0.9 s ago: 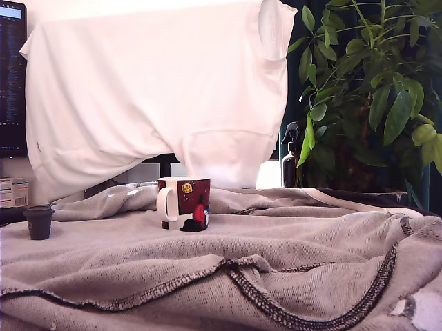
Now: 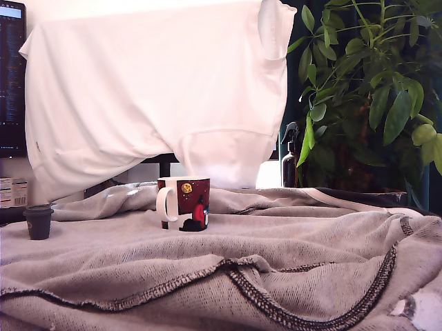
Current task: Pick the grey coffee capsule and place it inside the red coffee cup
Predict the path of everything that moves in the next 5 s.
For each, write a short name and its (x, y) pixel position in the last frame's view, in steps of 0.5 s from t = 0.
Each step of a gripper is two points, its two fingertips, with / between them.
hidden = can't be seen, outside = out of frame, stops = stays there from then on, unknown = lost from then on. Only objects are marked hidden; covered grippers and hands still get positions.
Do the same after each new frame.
grey coffee capsule: (39, 222) (39, 222) (39, 222) (39, 222) (39, 222) (63, 188) (120, 141) (157, 128) hidden hidden hidden
gripper: outside outside outside/(41, 167) (27, 197)/(76, 191) (27, 216)/(65, 212) (52, 197)/(72, 192) (126, 130)/(140, 119) (159, 120)/(173, 109) (167, 129)/(187, 115) (161, 136)/(184, 118) (79, 141)/(92, 138)

